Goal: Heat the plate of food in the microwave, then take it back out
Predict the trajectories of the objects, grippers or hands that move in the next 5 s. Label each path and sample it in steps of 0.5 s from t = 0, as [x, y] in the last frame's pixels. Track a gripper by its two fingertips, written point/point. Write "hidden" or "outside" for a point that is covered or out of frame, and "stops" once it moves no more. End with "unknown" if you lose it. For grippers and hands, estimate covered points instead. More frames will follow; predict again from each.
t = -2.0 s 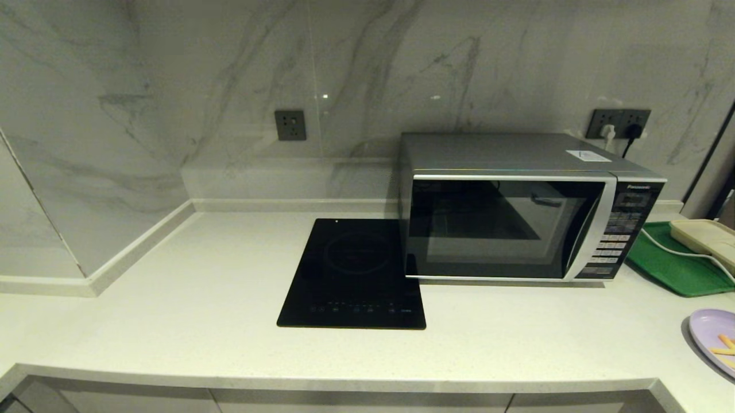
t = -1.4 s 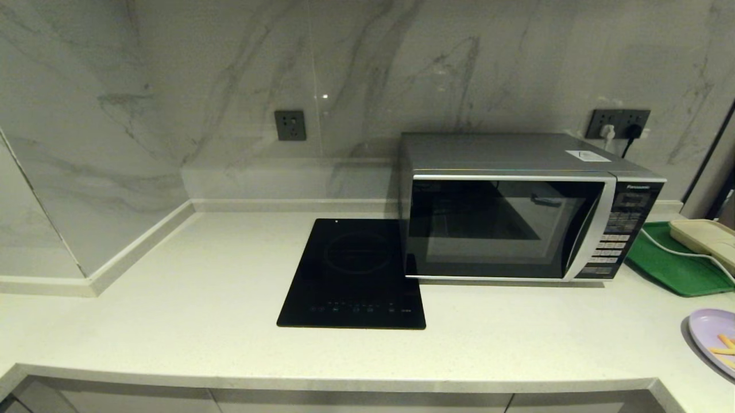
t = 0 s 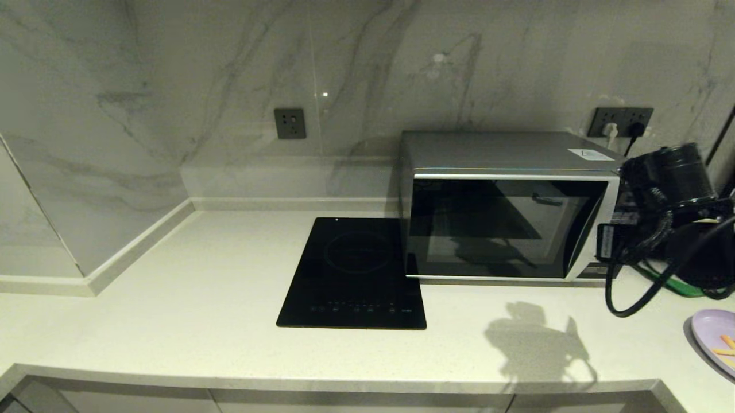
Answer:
microwave door: [504, 227] [504, 227] [504, 227] [504, 227] [504, 227] [505, 227] [511, 228] [515, 229] [525, 237] stops
robot's right gripper: [607, 239]/[651, 242] [585, 255]/[642, 265] [571, 243]/[627, 254] [569, 233]/[622, 246] [583, 229]/[637, 244] [591, 233]/[646, 249] [606, 233]/[663, 251] [610, 240]/[668, 261] [619, 258]/[682, 282] [576, 253]/[623, 265] [625, 196]/[627, 196]

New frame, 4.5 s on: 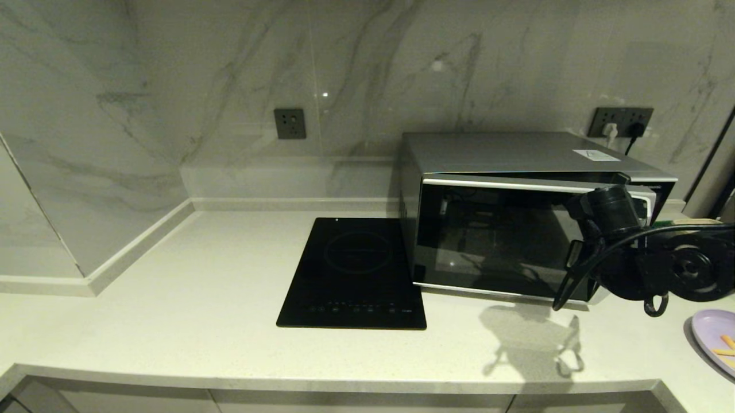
microwave door: [527, 239] [527, 239] [527, 239] [527, 239] [527, 239] [528, 240] [531, 245] [541, 258] [536, 273] [511, 290] [485, 306]
robot's right gripper: [579, 254]/[627, 267] [619, 201]/[621, 201] [633, 164]/[634, 165] [610, 150]/[611, 151] [605, 168]/[607, 168] [611, 178]/[612, 179] [613, 183]/[614, 184] [618, 199]/[620, 200] [639, 215]/[641, 216] [667, 236]/[669, 237] [668, 257]/[670, 258]

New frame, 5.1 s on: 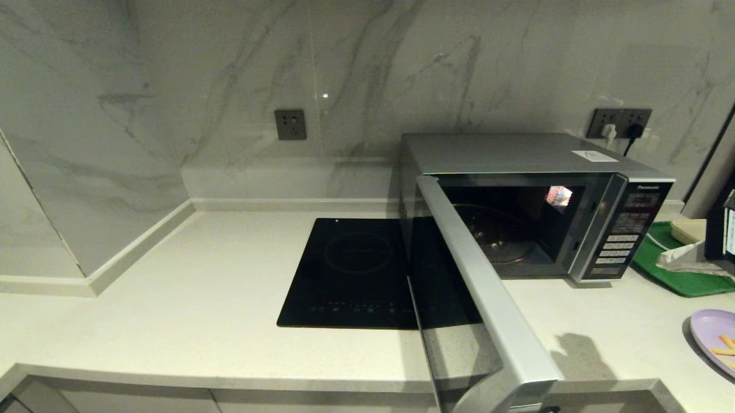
microwave door: [473, 307] [448, 306] [486, 306] [465, 307] [442, 306] stops
robot's right gripper: [660, 260]/[662, 261] [581, 288]/[582, 288] [548, 298]/[549, 298] [525, 311]/[526, 310] [529, 311]/[530, 310] [608, 277]/[610, 278] outside outside outside outside outside

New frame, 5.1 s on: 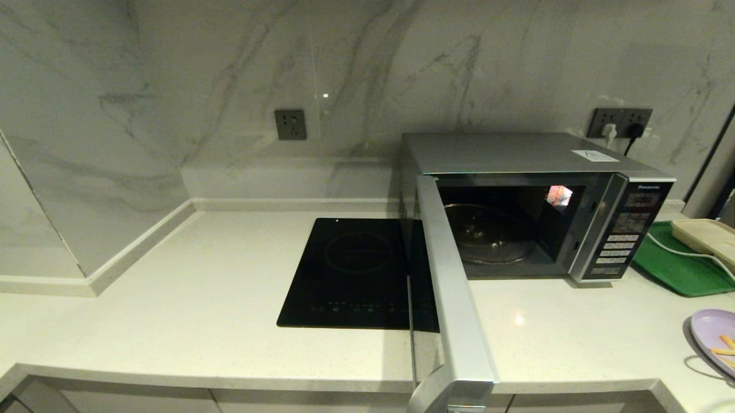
purple plate of fries: [734, 346] [734, 346] [734, 346] [734, 346] [734, 346] [734, 346] [734, 347] [734, 352] [734, 357] [715, 353] [681, 345]

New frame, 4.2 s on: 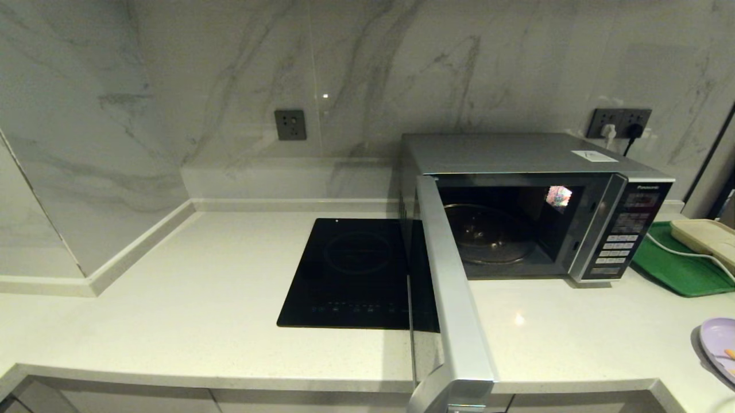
purple plate of fries: [734, 358] [701, 350] [668, 342] [634, 330] [585, 295] [542, 272] [518, 262] [498, 258] [491, 252] [489, 241] [486, 230]
robot's right gripper: outside outside outside [701, 366]/[703, 368] [642, 327]/[643, 329] [584, 301]/[585, 303] [562, 287]/[563, 288] [537, 281]/[538, 282] [528, 276]/[529, 277] [527, 263]/[528, 264] [522, 251]/[522, 252]

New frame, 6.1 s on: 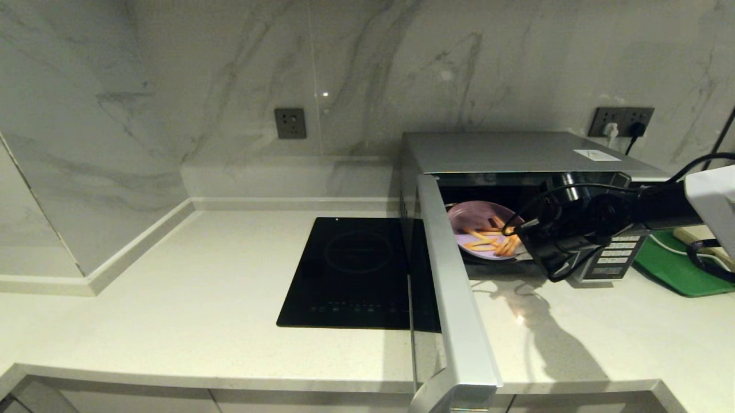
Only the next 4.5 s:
robot's right gripper: [519, 252]/[520, 253] [518, 254]/[519, 255] [517, 253]/[518, 254] [516, 250]/[517, 251] [520, 249]/[521, 250] [520, 247]/[520, 248] [518, 249]/[519, 250] [517, 251]/[517, 252] [510, 238]/[524, 260] [517, 229]/[540, 261]

